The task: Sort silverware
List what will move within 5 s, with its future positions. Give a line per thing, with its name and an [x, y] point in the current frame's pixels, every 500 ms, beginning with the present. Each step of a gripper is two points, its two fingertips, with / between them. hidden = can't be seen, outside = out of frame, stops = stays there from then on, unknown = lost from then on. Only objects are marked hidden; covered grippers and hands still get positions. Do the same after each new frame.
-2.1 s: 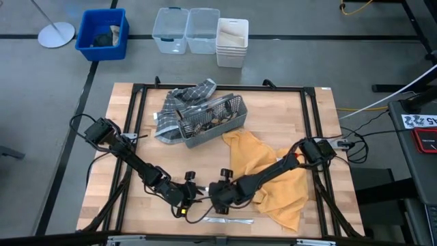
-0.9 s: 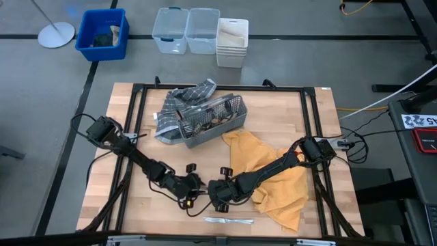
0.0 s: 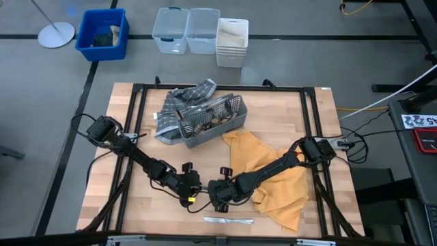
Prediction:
silver table knife: [220, 191] [218, 191] [211, 188] [203, 185] [193, 163] [185, 136] [178, 130] [173, 127] [177, 131] [186, 130] [181, 126]
robot's left gripper: [201, 185]/[201, 190] [201, 188]/[201, 188] [200, 189]/[200, 189] [192, 184]/[192, 184] [180, 161]/[180, 161] [170, 136]/[170, 136] [162, 124]/[162, 124] [156, 127]/[156, 127] [161, 127]/[161, 127] [169, 129]/[169, 129] [166, 123]/[166, 123]
robot's right gripper: [216, 192]/[216, 190] [216, 191]/[216, 190] [217, 194]/[217, 191] [219, 189]/[219, 185] [226, 174]/[226, 169] [231, 166]/[232, 162] stops

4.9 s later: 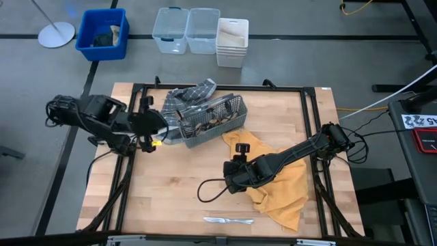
silver table knife: [182, 126] [181, 126] [180, 127] [203, 126] [216, 125] stops
robot's left gripper: [168, 124]/[168, 124] [161, 125]/[161, 125] [164, 128]/[164, 128] [178, 129]/[178, 129] [187, 129]/[187, 130] [188, 128]/[187, 134] [183, 128]/[183, 134] [180, 137]/[180, 143] [193, 165]/[192, 171] [198, 185]/[196, 191] [196, 192]/[194, 198]
robot's right gripper: [231, 165]/[232, 161] [231, 165]/[232, 161] [231, 165]/[232, 161] [231, 165]/[232, 161] [231, 165]/[232, 161] [231, 167]/[232, 162] [233, 174]/[233, 169] [233, 191]/[234, 187] [231, 217]/[230, 212] [231, 226]/[231, 221] [229, 227]/[229, 222]

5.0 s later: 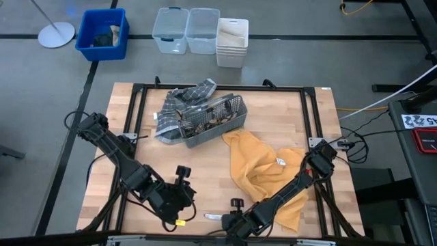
silver table knife: [228, 219] [228, 219] [228, 220] [226, 216] [222, 206] [218, 200] [214, 194] stops
robot's left gripper: [196, 192]/[194, 198] [194, 194]/[193, 201] [194, 194]/[192, 201] [192, 197]/[190, 203] [189, 198]/[187, 204] [175, 183]/[174, 189] [161, 174]/[162, 180] [161, 174]/[162, 180] [171, 178]/[172, 184] [175, 168]/[176, 173] [180, 176]/[180, 182]
robot's right gripper: [229, 227]/[229, 222] [229, 221]/[229, 217] [229, 222]/[229, 217] [227, 215]/[227, 213] [222, 205]/[222, 203] [215, 198]/[215, 196] [212, 190]/[212, 188] [212, 199]/[212, 197] [212, 199]/[213, 197] [211, 199]/[212, 194] [212, 198]/[213, 192]

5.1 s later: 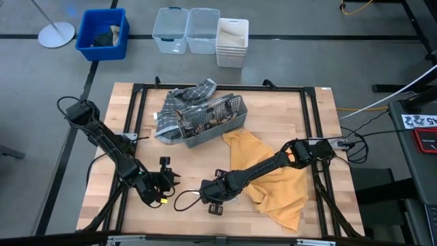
robot's left gripper: [181, 177]/[181, 182] [182, 178]/[181, 183] [182, 179]/[181, 184] [184, 182]/[183, 187] [182, 183]/[181, 189] [179, 184]/[179, 189] [178, 183]/[178, 188] [176, 182]/[175, 188] [164, 183]/[164, 188] stops
robot's right gripper: [212, 197]/[213, 191] [213, 196]/[214, 190] [213, 194]/[213, 191] [211, 194]/[212, 192] [207, 188]/[208, 186] [209, 188]/[210, 186] stops

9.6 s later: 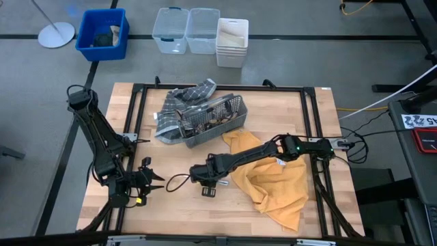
silver table knife: [206, 178] [206, 177] [205, 175] [205, 173] stops
robot's left gripper: [165, 181]/[165, 186] [164, 185]/[163, 190] [160, 192]/[158, 197] [161, 190]/[159, 196] [163, 187]/[162, 193] [168, 182]/[167, 187] [184, 178]/[184, 183] [193, 172]/[193, 176] [195, 163]/[195, 168] stops

